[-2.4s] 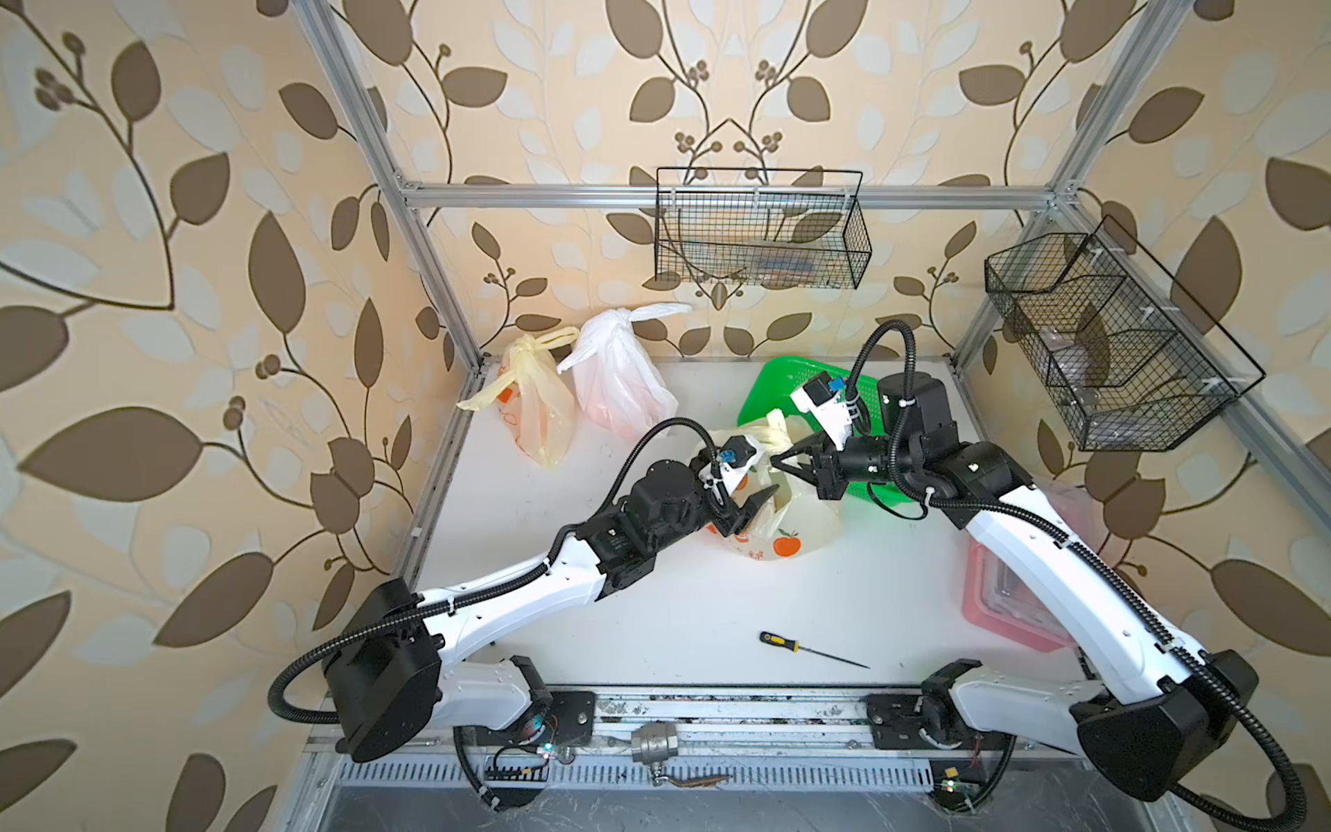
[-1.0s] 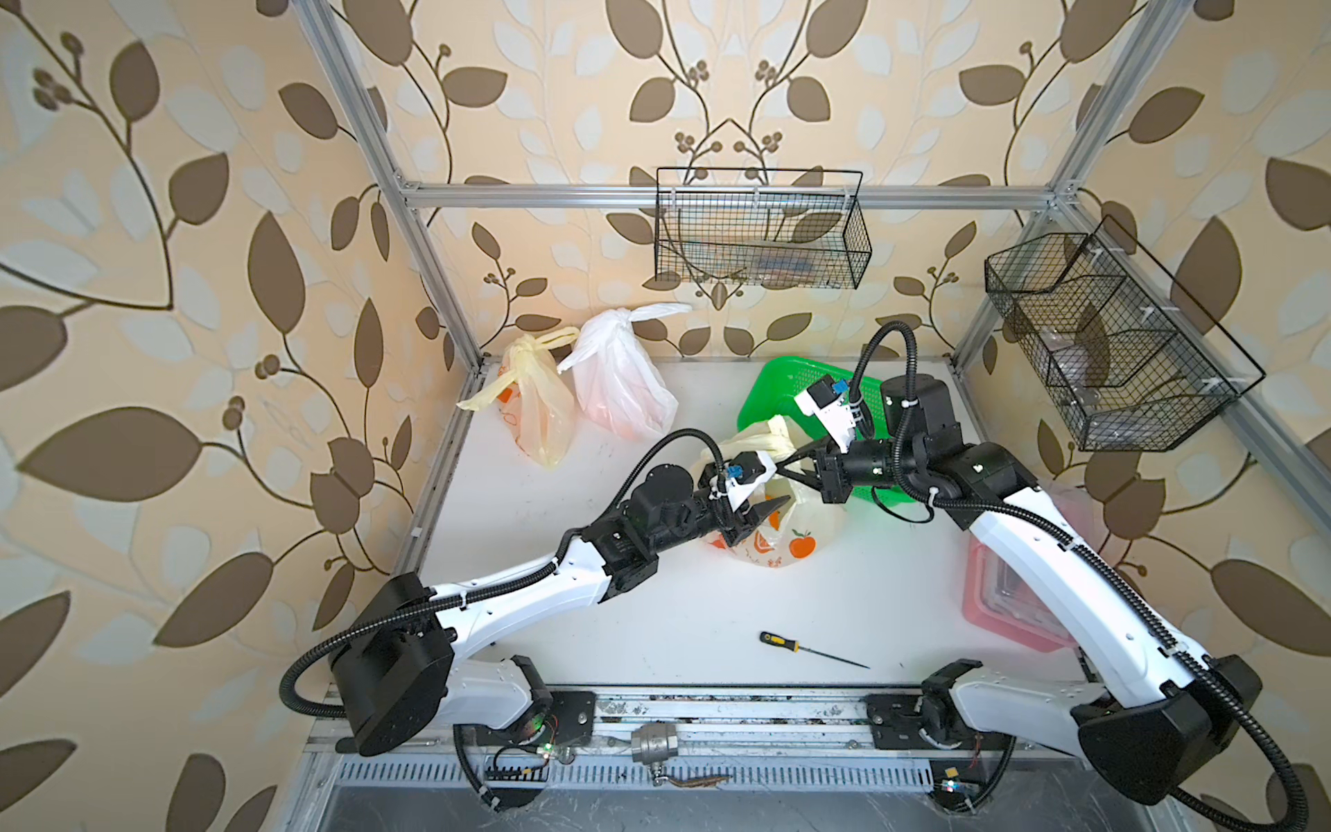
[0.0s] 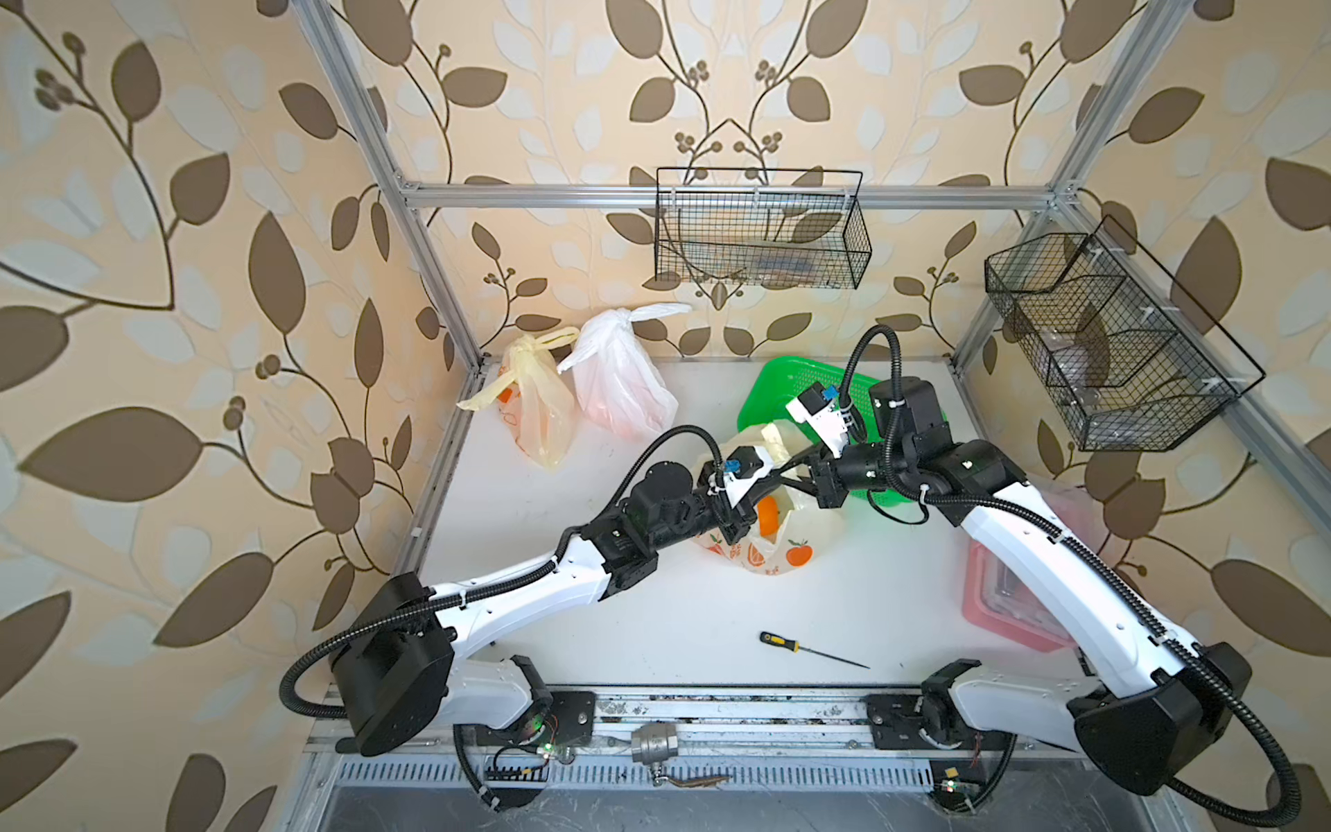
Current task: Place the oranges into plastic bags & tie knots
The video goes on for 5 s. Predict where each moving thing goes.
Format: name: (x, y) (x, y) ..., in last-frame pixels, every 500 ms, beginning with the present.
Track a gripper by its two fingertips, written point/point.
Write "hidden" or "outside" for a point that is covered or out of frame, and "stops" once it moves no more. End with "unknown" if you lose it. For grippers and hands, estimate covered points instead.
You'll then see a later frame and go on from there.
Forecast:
robot's left gripper: (778, 481)/(779, 483) (779, 479)/(779, 481) (775, 480)/(776, 481) (771, 482)/(772, 483) (766, 473)/(777, 490) (773, 476)/(774, 478) (773, 475)/(774, 477) (774, 476)/(775, 477) (774, 476)/(775, 478) (774, 476)/(775, 477) (740, 466)/(741, 467)
robot's right gripper: (771, 476)/(772, 475) (768, 473)/(776, 463) (771, 470)/(777, 463) (773, 466)/(774, 465) (770, 468)/(771, 467) (767, 470)/(769, 467) (802, 460)/(834, 439) (752, 404)/(786, 397) (738, 428)/(765, 422) (748, 433)/(751, 432) (792, 416)/(793, 415)

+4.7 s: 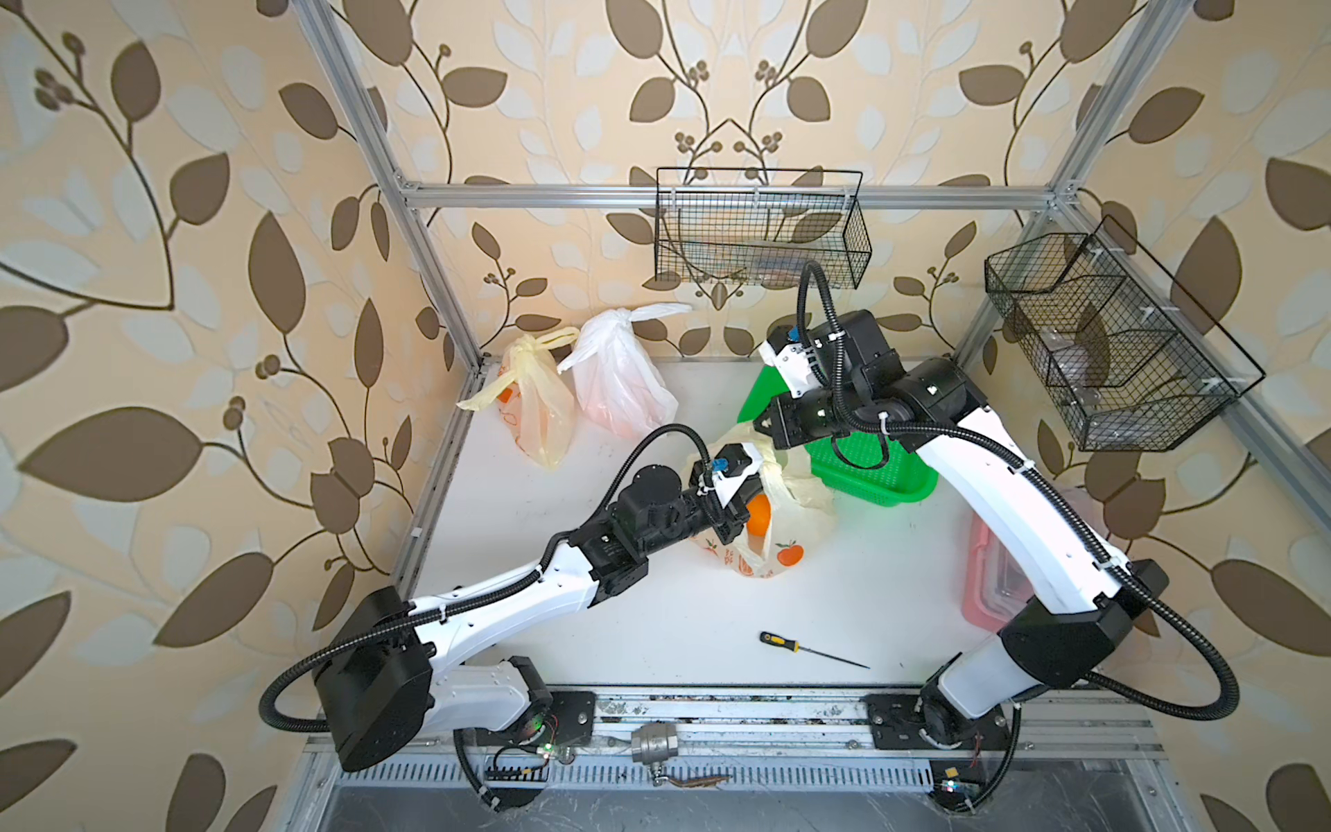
pale yellow plastic bag of oranges: (763, 503) (744, 497) (728, 495) (720, 501) (711, 498) stops
robot's left gripper: (770, 477)/(771, 478) (705, 449)/(707, 450) (633, 468)/(634, 468) (624, 474)/(625, 474) (598, 474)/(653, 472) (533, 502)/(588, 482) (505, 514)/(558, 485) (484, 513)/(539, 492) (498, 511)/(551, 497) (512, 514)/(562, 502) (515, 488)/(564, 477)
robot's right gripper: (757, 425)/(758, 424) (803, 417)/(805, 416) (835, 414)/(836, 414) (794, 385)/(796, 384) (761, 386)/(798, 379) (841, 448)/(894, 448) (857, 518)/(904, 530) (874, 487)/(927, 499) stops

